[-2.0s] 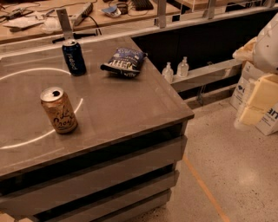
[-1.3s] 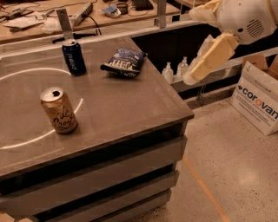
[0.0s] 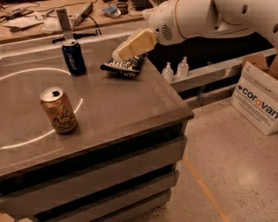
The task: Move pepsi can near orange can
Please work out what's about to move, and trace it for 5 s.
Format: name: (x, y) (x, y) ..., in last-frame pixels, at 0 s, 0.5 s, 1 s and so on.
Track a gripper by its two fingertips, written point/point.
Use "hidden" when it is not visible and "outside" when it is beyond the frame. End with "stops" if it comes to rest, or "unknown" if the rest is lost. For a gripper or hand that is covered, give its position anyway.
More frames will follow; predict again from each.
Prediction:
blue Pepsi can: (74, 58) (74, 58) (74, 58) (74, 58) (74, 58) (74, 58) (74, 58) (73, 57) (71, 55) (74, 49) (82, 45)
robot gripper: (116, 57)/(144, 13) (113, 60)/(141, 18) (109, 70)/(135, 29) (102, 77)/(125, 39) (92, 79)/(113, 43) (82, 75)/(103, 41) (71, 68)/(92, 37) (61, 62)/(81, 36) (55, 57)/(69, 41) (58, 50)/(72, 34) (65, 46)/(78, 29)

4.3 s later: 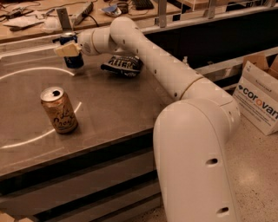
blue Pepsi can: (72, 51) (79, 46) (86, 42) (92, 51) (99, 60) (100, 71) (94, 83) (90, 94) (86, 104) stops
robot gripper: (56, 51)/(69, 36) (63, 47)/(76, 31) (69, 43)/(82, 26) (76, 53)/(88, 34) (82, 63)/(93, 42) (84, 74)/(95, 52) (77, 88)/(88, 64) (72, 98)/(83, 75) (67, 109)/(79, 85) (67, 111)/(79, 87) (68, 118)/(85, 82)

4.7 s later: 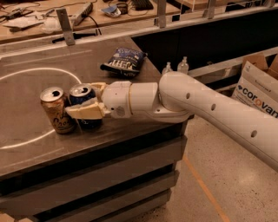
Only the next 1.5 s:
robot gripper: (67, 111)/(80, 87) (69, 122)/(88, 79) (84, 124)/(106, 73) (106, 122)/(129, 67)

